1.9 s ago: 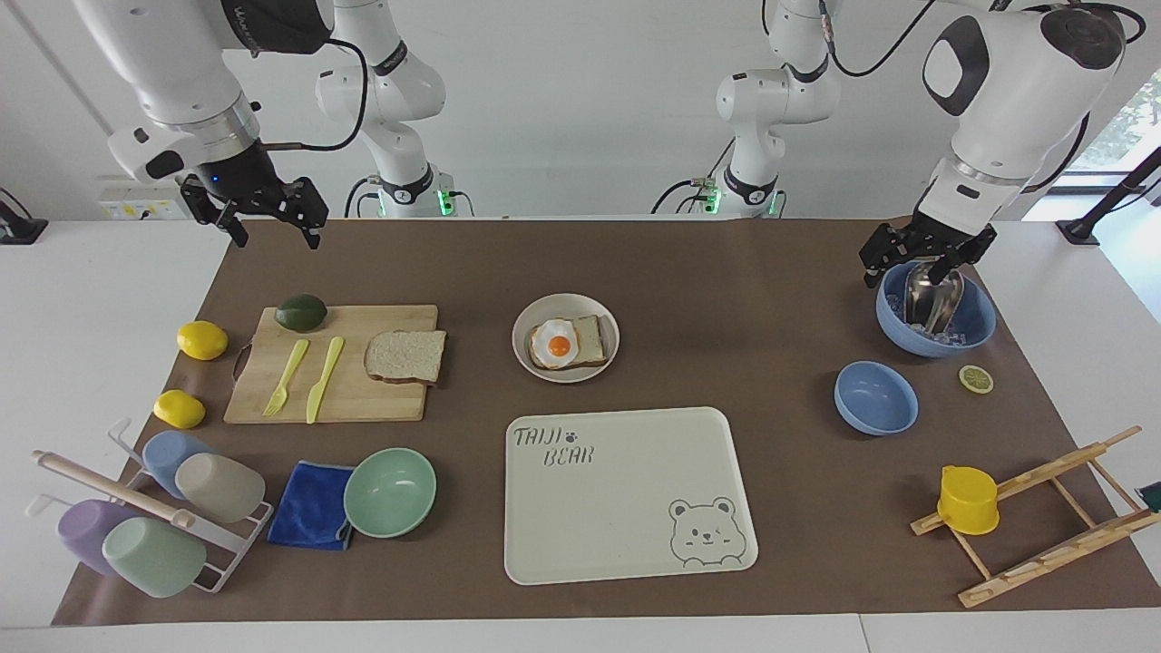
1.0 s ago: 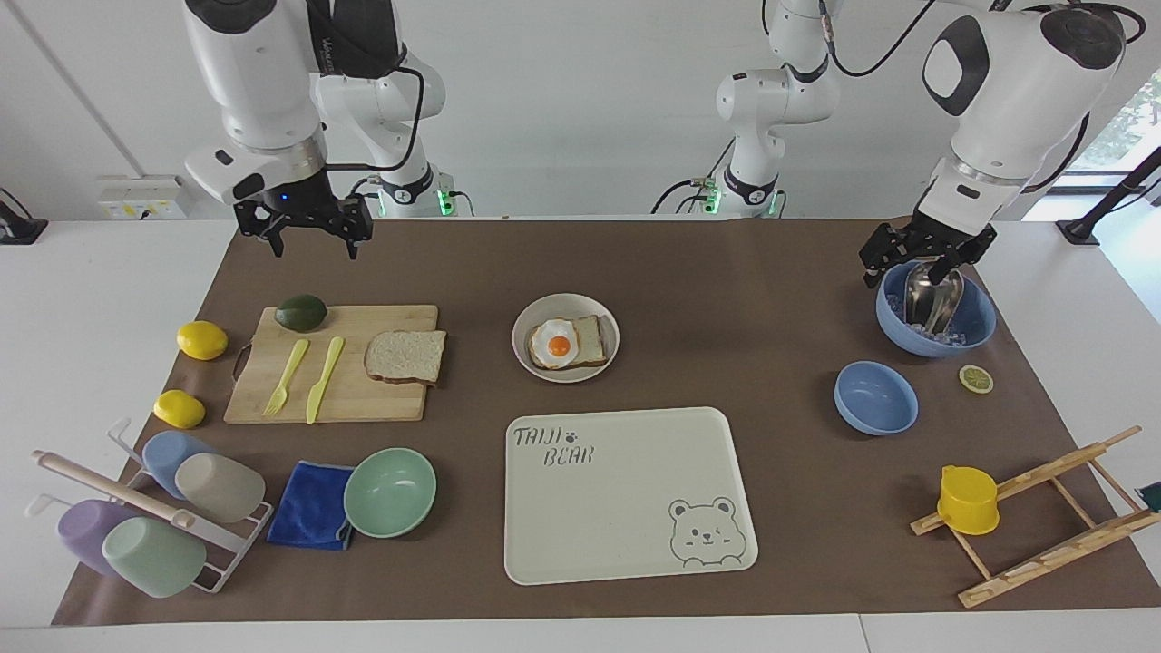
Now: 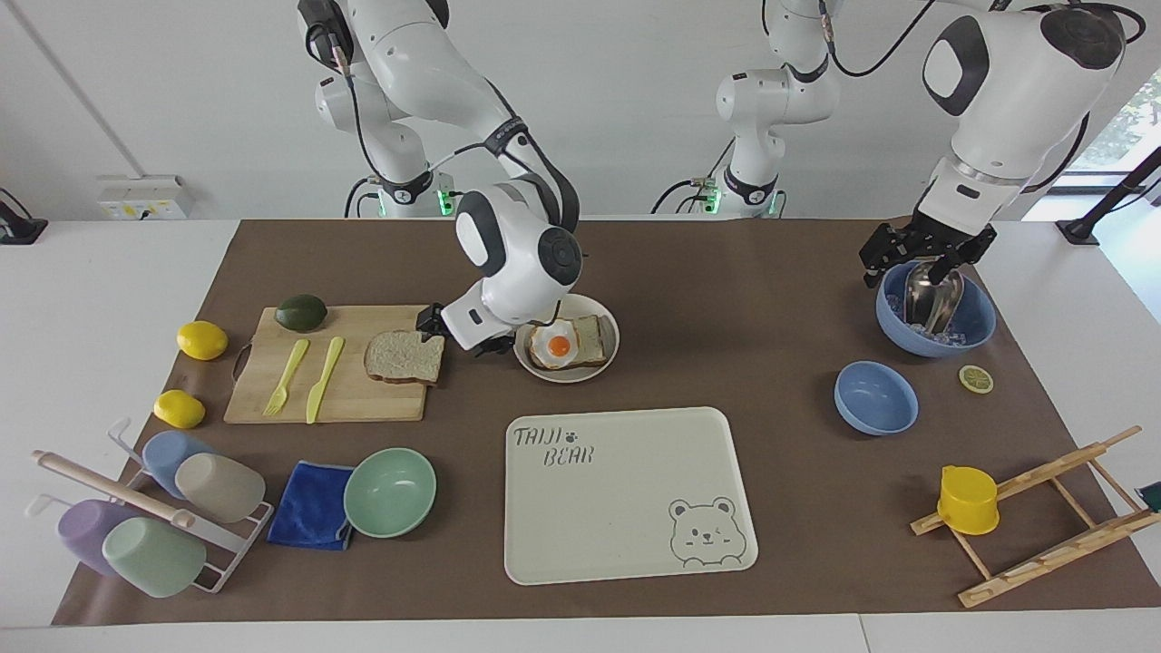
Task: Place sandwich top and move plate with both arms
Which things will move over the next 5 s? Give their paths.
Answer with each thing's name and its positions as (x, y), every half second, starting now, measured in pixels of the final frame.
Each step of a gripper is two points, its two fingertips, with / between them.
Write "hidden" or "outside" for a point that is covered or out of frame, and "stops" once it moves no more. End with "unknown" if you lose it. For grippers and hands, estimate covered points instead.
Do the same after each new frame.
plain bread slice: (404, 355) (404, 355) (404, 355) (404, 355) (404, 355) (403, 355) (462, 326) (534, 322) (556, 332) stops
robot's right gripper: (425, 339)/(473, 353) (419, 355)/(465, 368) (412, 357)/(452, 368) (407, 358)/(447, 369) (416, 360)/(441, 366) (425, 351)/(433, 354) (493, 314)/(497, 315) (561, 311)/(565, 312) (580, 328)/(585, 329) (582, 333)/(586, 334) (571, 328)/(609, 336)

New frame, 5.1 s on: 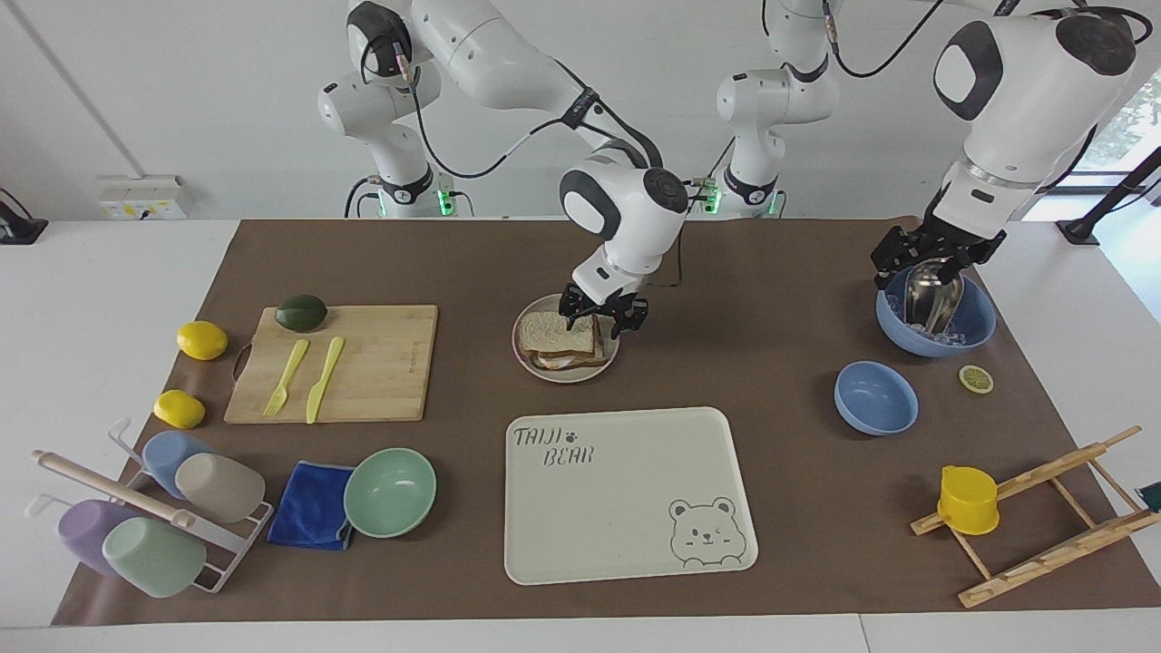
robot's left gripper: (884, 285)/(942, 280) (871, 290)/(928, 285) (797, 302)/(852, 301) (692, 323)/(743, 324) (637, 340)/(683, 341) (620, 342)/(665, 343) (604, 343)/(644, 344) (607, 345)/(638, 346) (613, 345)/(621, 346) stops
robot's right gripper: (569, 326)/(613, 335) (494, 339)/(547, 351) (313, 275)/(375, 283) (251, 216)/(315, 222) (239, 221)/(303, 223) (236, 222)/(299, 224) (241, 226)/(305, 227) (247, 232)/(311, 231) (227, 236)/(290, 237) (208, 236)/(272, 236) (205, 237)/(268, 240)

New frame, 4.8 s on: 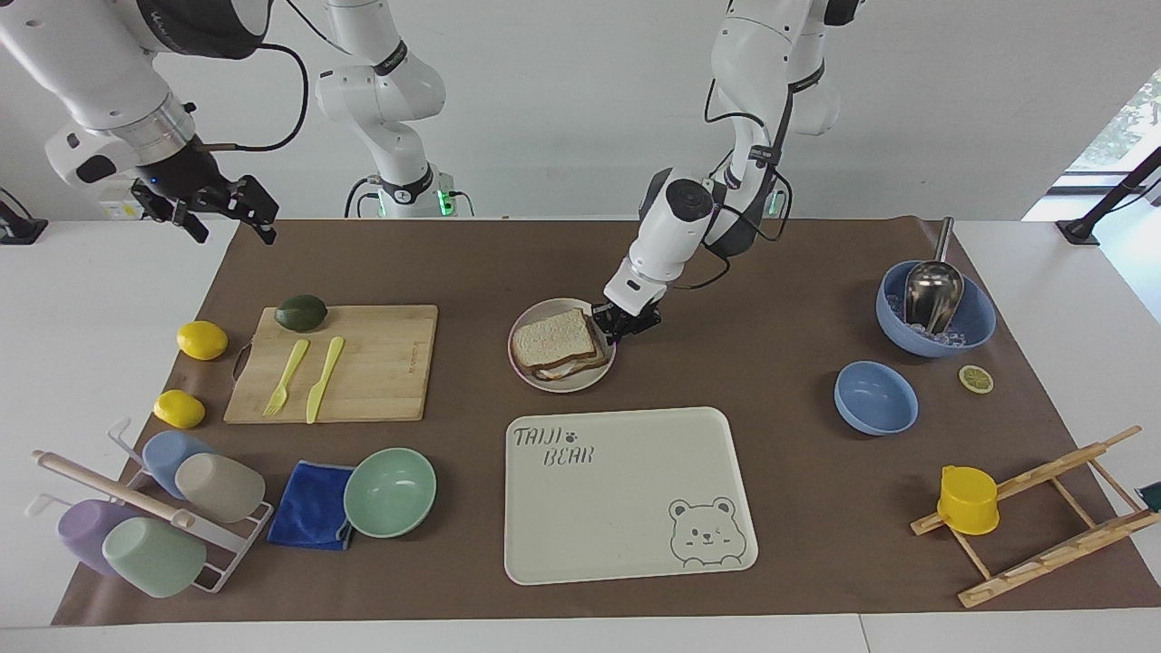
plain bread slice: (553, 339) (560, 351) (584, 393) (606, 438) (618, 473) (622, 483) stops
round white plate: (562, 345) (569, 355) (591, 395) (612, 438) (622, 473) (625, 483) stops
bread slice with fried egg: (564, 350) (571, 360) (593, 400) (614, 444) (624, 479) stops
robot's left gripper: (609, 342)/(611, 342) (628, 349)/(630, 349) (656, 371)/(658, 371) (665, 419)/(667, 419) (676, 457)/(677, 456) (674, 460)/(678, 459) (668, 451)/(703, 440) (727, 418)/(770, 405) (826, 382)/(873, 365) (858, 305)/(913, 296) (856, 262)/(912, 257)

